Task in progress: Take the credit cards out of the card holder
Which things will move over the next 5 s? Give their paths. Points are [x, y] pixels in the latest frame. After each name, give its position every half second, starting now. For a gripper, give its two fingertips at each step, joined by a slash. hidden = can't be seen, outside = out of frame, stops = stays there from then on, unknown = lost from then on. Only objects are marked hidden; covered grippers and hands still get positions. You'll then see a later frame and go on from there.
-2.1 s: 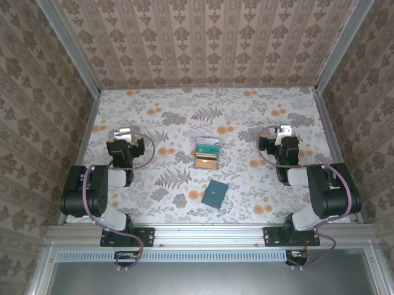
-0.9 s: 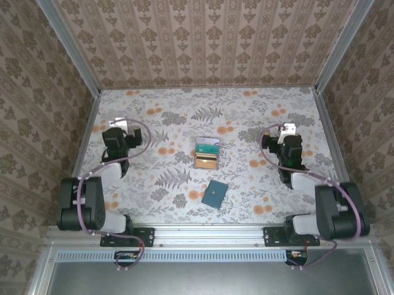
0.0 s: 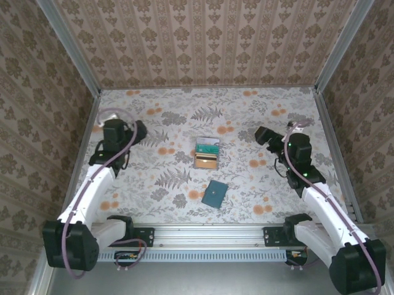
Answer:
teal card holder: [215, 194] [215, 194] [215, 194] [215, 194] [214, 193] [213, 193] [211, 191] [207, 188] stops
robot's left gripper: [119, 137]/[138, 126] [178, 164]/[197, 167] [206, 189]/[213, 192] [211, 192]/[218, 196] [214, 193]/[214, 193] [207, 187]/[207, 187] [202, 181]/[202, 181] [200, 182]/[200, 182] [199, 182]/[199, 182] [190, 183]/[190, 183] [177, 186]/[177, 186]
robot's right gripper: [260, 128]/[277, 136] [238, 163]/[255, 167] [243, 175]/[258, 179] [242, 176]/[258, 180] [241, 178]/[256, 181] [229, 186]/[245, 188] [218, 186]/[235, 186] [209, 190]/[223, 190] [206, 185]/[218, 185] [217, 184]/[221, 184] [217, 187]/[217, 187]

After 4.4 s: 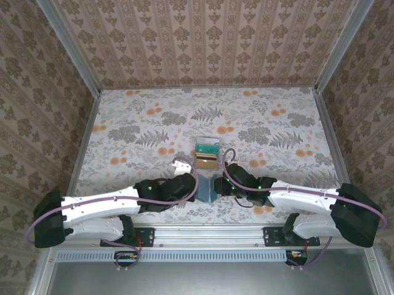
robot's left gripper: [192, 183]/[192, 183] [181, 185]/[182, 185] [165, 183]/[178, 183] [184, 189]/[193, 191] [182, 193]/[190, 194] [184, 193]/[192, 194] [189, 192]/[203, 193] [202, 189]/[212, 191] [211, 189]/[220, 191] [205, 185]/[212, 186] [188, 186]/[192, 186]
robot's right gripper: [216, 184]/[221, 184] [218, 186]/[218, 186] [216, 186]/[216, 186] [215, 185]/[215, 185] [215, 186]/[215, 186] [215, 186]/[215, 186] [215, 187]/[215, 187] [218, 184]/[221, 184] [224, 181]/[230, 181] [225, 182]/[231, 182] [211, 180]/[215, 180]

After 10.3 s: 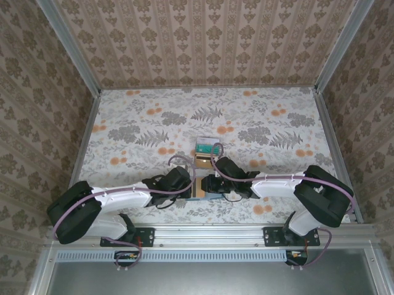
gold card with black stripe: [199, 187] [199, 187] [198, 187] [202, 187] [204, 187] [205, 187] [208, 186] [217, 182] [219, 169] hidden hidden
robot's left gripper: [188, 188]/[188, 188] [188, 188]/[188, 188] [188, 188]/[188, 188] [188, 188]/[188, 188] [188, 188]/[188, 188] [188, 188]/[188, 188] [188, 188]/[188, 188] [188, 188]/[188, 188] [180, 185]/[189, 185] [163, 180]/[182, 180] [156, 183]/[175, 182]
robot's right gripper: [201, 185]/[204, 186] [203, 188]/[206, 188] [204, 189]/[204, 189] [208, 187]/[208, 188] [207, 186]/[211, 187] [205, 186]/[207, 187] [212, 186]/[213, 186] [221, 182]/[221, 182] [224, 170]/[224, 170] [212, 153]/[213, 153] [208, 153]/[208, 153]

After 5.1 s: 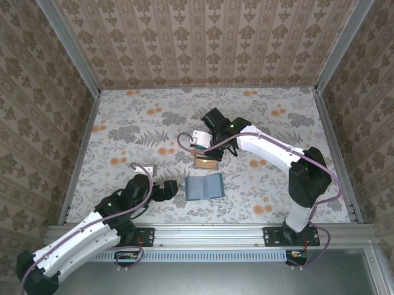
robot's left gripper: [156, 184]/[175, 183] [153, 184]/[172, 183] [154, 185]/[172, 183] [163, 185]/[174, 184] [183, 187]/[190, 188] [187, 189]/[193, 189] [191, 187]/[197, 187] [197, 188]/[204, 189] [188, 183]/[195, 183] [186, 186]/[193, 186] [183, 188]/[191, 189]
robot's right gripper: [207, 153]/[207, 152] [209, 156]/[210, 155] [207, 159]/[209, 151] [212, 153]/[219, 147] [222, 183]/[229, 181] [217, 184]/[222, 183] [218, 186]/[221, 185] stops

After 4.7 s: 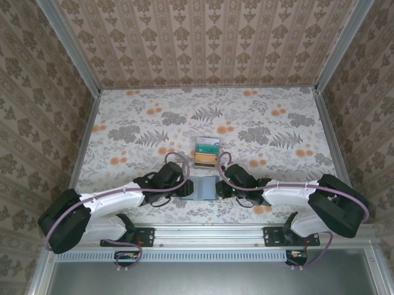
robot's left gripper: [184, 187]/[191, 187] [183, 190]/[190, 190] [185, 190]/[193, 190] [188, 190]/[196, 191] [189, 188]/[207, 190] [188, 188]/[206, 191] [187, 186]/[194, 186] [183, 189]/[187, 189] [184, 189]/[188, 189] [184, 190]/[187, 190] [184, 190]/[184, 190]
robot's right gripper: [217, 187]/[220, 187] [217, 188]/[220, 188] [217, 188]/[220, 188] [217, 188]/[220, 188] [217, 188]/[220, 188] [218, 182]/[225, 181] [218, 180]/[222, 179] [203, 183]/[206, 183] [198, 184]/[201, 185] stops

